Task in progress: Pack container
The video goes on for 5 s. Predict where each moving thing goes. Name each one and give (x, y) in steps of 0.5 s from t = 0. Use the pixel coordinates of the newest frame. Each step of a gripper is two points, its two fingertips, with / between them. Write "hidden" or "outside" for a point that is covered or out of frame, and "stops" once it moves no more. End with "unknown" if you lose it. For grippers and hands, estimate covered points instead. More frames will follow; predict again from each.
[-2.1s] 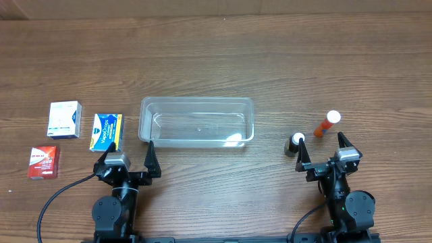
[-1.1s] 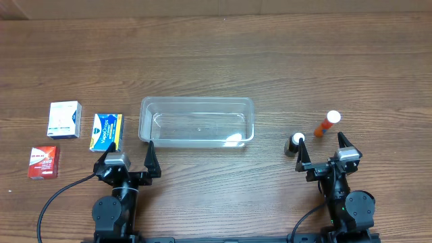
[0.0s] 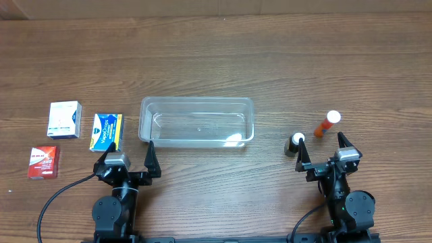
robot's left gripper: (116, 144)/(151, 142) (116, 146)/(151, 144) (104, 150)/(142, 146) (100, 147)/(140, 139) (106, 154)/(145, 145) stops
robot's right gripper: (301, 139)/(337, 134) (300, 140)/(334, 137) (306, 136)/(342, 134) (299, 134)/(336, 135) (285, 141)/(317, 145) (284, 138)/(317, 144) (285, 134)/(317, 140) (285, 135)/(315, 140) (293, 137)/(309, 140) (296, 138)/(306, 140) (297, 138)/(305, 140)

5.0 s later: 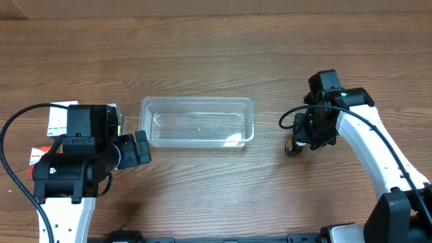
dark bottle with white cap: (296, 145) (295, 121) (273, 118) (251, 116) (241, 115) stops
robot's right gripper: (297, 138)/(305, 140) (295, 112)/(304, 112) (262, 104)/(270, 103) (244, 108)/(252, 107) (241, 107)/(249, 106) (241, 109)/(249, 108) (241, 111)/(248, 111) (238, 112)/(251, 111) (238, 108)/(253, 107) (278, 63)/(317, 71) (324, 90)/(357, 108)

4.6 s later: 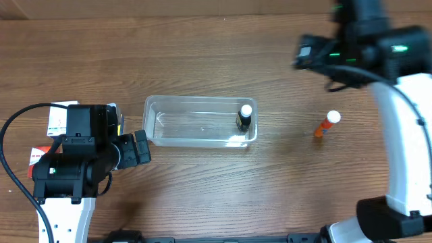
orange tube with white cap: (327, 124) (327, 124) (327, 124) (327, 124) (326, 124) (310, 124) (283, 125) (253, 128) (251, 129) (249, 131) (248, 132)
robot's right gripper: (305, 59)/(343, 74) (322, 98)/(354, 116) (317, 111)/(344, 126) (323, 115)/(337, 123) (326, 117)/(334, 121) (328, 117)/(336, 122) (279, 129)/(289, 129) (255, 126)/(264, 126) (247, 128)/(256, 127) (246, 129)/(254, 129) (247, 131)/(256, 131)

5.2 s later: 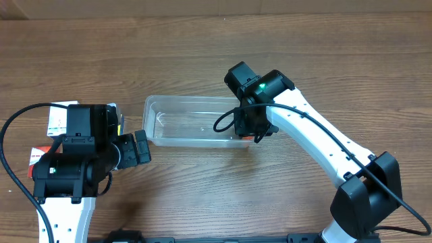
robot's left gripper: (107, 153)/(146, 144) (107, 153)/(146, 144) (107, 153)/(146, 144) (107, 153)/(146, 144) (79, 153)/(121, 138) (65, 128)/(102, 117) (91, 132)/(123, 127) (94, 132)/(126, 131) (85, 132)/(118, 130) (92, 131)/(123, 128) (95, 137)/(126, 133)
robot's right gripper: (246, 132)/(258, 131) (243, 132)/(260, 131) (240, 130)/(263, 129) (254, 68)/(294, 72) (339, 91)/(375, 112) (331, 96)/(366, 116) stops

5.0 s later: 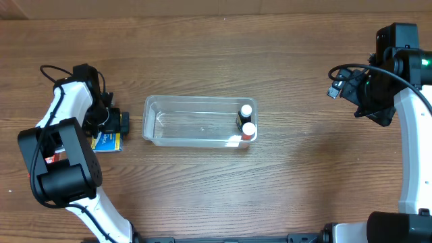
blue and yellow VapoDrops box: (107, 133) (108, 134) (109, 131) (115, 105) (146, 114) (167, 123) (165, 123) (163, 120) (161, 120) (174, 120) (183, 120)
robot's left gripper: (95, 137)/(126, 133) (100, 139)/(124, 136) (95, 135)/(120, 131) (97, 112)/(125, 107) (152, 115)/(179, 113) (155, 127)/(180, 125) (154, 128)/(179, 127) (149, 122)/(174, 121) (146, 121)/(174, 121) stops

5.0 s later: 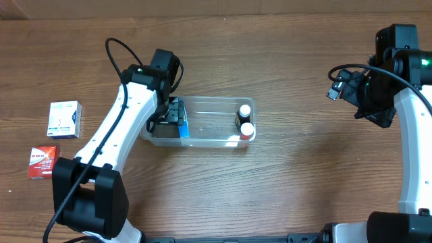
blue and yellow VapoDrops box: (183, 120) (183, 122) (183, 122) (171, 126) stops
white and navy box: (65, 119) (65, 119) (65, 119) (65, 119) (65, 119) hidden hidden (65, 119) (65, 119) (67, 118) (72, 99)
robot's left gripper: (146, 120)/(174, 120) (185, 109)/(185, 109) (192, 121)/(193, 121) (172, 128)/(172, 128) (168, 125)/(171, 125) (61, 107)/(104, 93) (22, 120)/(58, 103) (39, 116)/(73, 110) (52, 122)/(84, 118) (60, 122)/(82, 119) (59, 111)/(79, 107)
robot's right gripper: (331, 97)/(366, 116) (331, 97)/(366, 116) (331, 97)/(366, 116) (331, 97)/(366, 115) (331, 97)/(366, 115) (331, 97)/(366, 115) (347, 97)/(381, 119) stops

